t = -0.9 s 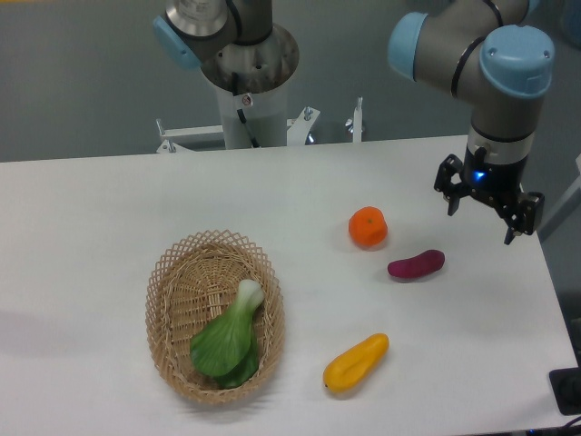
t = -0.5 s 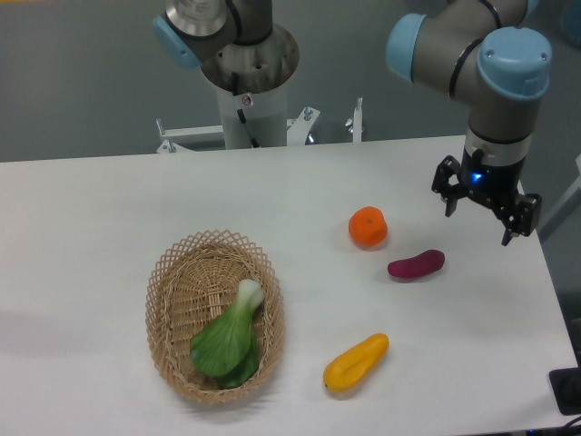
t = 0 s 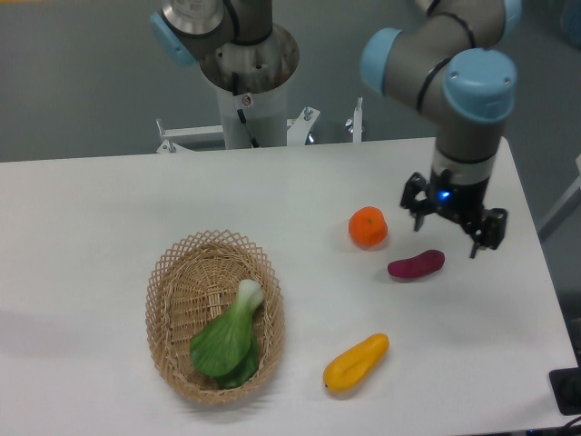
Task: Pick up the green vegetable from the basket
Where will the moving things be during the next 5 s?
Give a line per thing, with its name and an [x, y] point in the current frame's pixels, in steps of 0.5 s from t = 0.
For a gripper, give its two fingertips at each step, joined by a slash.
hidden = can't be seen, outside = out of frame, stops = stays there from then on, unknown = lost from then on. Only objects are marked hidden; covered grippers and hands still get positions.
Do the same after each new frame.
green bok choy: [228, 338] [228, 338] [228, 338] [228, 338] [228, 338] [228, 338] [228, 338] [229, 340] [228, 341] [260, 325] [339, 296]
gripper: [474, 253]/[423, 228] [387, 266]/[337, 247] [307, 285]/[258, 269] [272, 306]/[225, 288] [267, 314]/[224, 293] [259, 321]/[218, 300] [261, 321]/[220, 300] [256, 319]/[237, 309] [254, 318]/[238, 311] [276, 298]/[258, 289] [380, 260]/[362, 251]

